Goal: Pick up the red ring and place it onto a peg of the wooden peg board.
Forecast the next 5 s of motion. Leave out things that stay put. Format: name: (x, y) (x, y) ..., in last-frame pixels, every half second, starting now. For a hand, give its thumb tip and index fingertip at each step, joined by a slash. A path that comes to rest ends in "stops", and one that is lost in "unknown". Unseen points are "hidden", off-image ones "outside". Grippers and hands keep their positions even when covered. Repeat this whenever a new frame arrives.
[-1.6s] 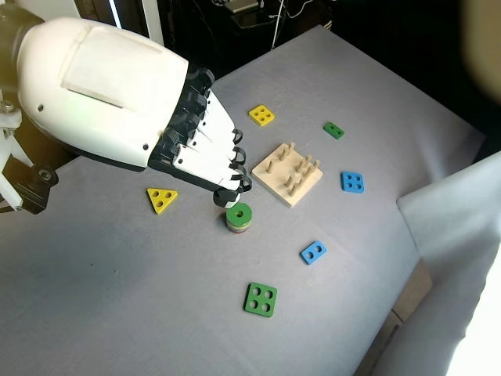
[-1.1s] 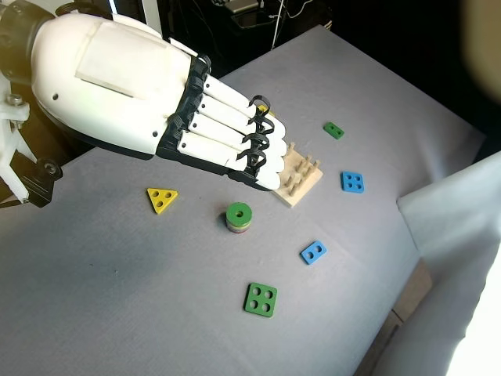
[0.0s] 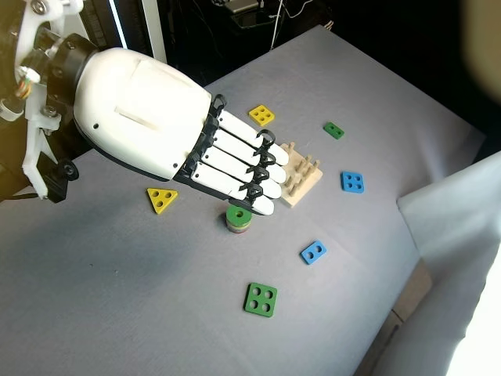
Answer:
white robot hand: (213, 120)/(285, 159) (224, 138)/(289, 169) (234, 156)/(293, 179) (238, 173)/(287, 193) (238, 190)/(276, 209) (237, 201)/(267, 219) (235, 204)/(261, 217) (234, 206)/(258, 215) (232, 211)/(255, 219) (230, 211)/(252, 215) (230, 211)/(251, 213)

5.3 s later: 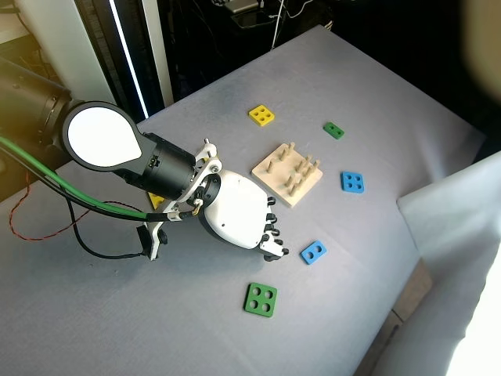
stack of coloured rings: hidden hidden hidden hidden (266, 168) (273, 152) (276, 157) (277, 159) (276, 156) (272, 160) (272, 159)
white robot hand: (229, 211)/(250, 211) (229, 211)/(250, 211) (238, 197)/(260, 197) (247, 183)/(271, 182) (253, 163)/(278, 162) (258, 149)/(284, 145) (262, 154)/(288, 150) (263, 156)/(289, 152) (261, 153)/(287, 149) (258, 157)/(284, 153) (258, 156)/(284, 152)

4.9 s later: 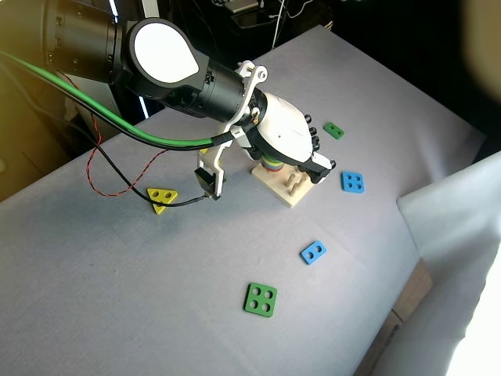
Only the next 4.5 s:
white robot hand: (258, 156)/(284, 152) (256, 157)/(282, 153) (256, 157)/(281, 153) (255, 157)/(281, 154) (252, 147)/(285, 151) (255, 134)/(304, 149) (253, 132)/(305, 160) (246, 132)/(299, 169) (218, 126)/(259, 157) (196, 119)/(225, 145)

